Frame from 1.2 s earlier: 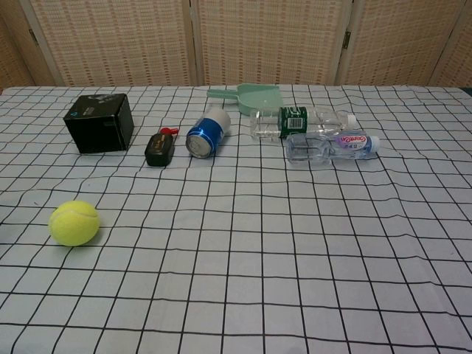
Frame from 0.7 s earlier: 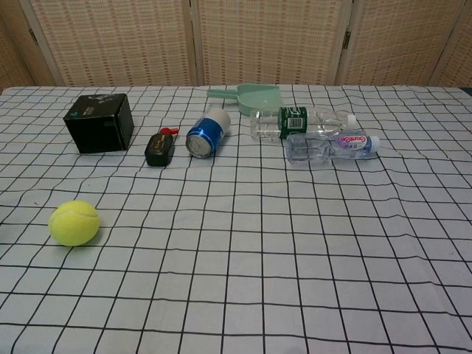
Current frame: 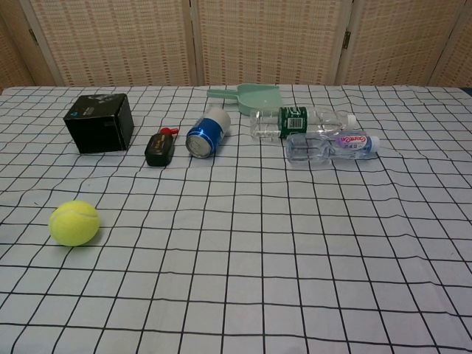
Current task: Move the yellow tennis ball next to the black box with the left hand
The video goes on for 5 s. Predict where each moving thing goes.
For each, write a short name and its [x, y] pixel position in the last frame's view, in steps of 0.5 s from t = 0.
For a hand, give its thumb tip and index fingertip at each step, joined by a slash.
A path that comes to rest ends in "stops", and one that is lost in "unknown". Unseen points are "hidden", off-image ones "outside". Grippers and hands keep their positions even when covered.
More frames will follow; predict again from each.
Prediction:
yellow tennis ball: [74, 223] [74, 223] [74, 223] [74, 223] [77, 220] [79, 212] [90, 200] [93, 190] [90, 183] [89, 178] [93, 170]
left robot hand: outside outside [1, 271]/[24, 272] [3, 269]/[36, 262] [19, 260]/[46, 255] [32, 258]/[54, 254] [51, 248]/[69, 242] [71, 237]/[85, 232] [79, 233]/[87, 227] [76, 225]/[81, 219] [77, 214]/[82, 209]

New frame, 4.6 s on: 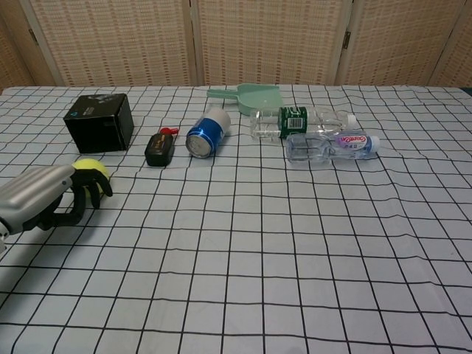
yellow tennis ball: [88, 177] [94, 167] [98, 163] [100, 156] [98, 151] [97, 146] [96, 142] [94, 139] [93, 138] stops
left robot hand: [74, 222]/[80, 216] [78, 212]/[83, 206] [88, 201]/[94, 195] [91, 192]/[97, 186] [101, 182]/[107, 175] [110, 174]/[118, 164] [118, 174]/[127, 150] [123, 171]/[134, 138] [121, 171]/[135, 134] [118, 163]/[133, 126] [118, 164]/[133, 128]

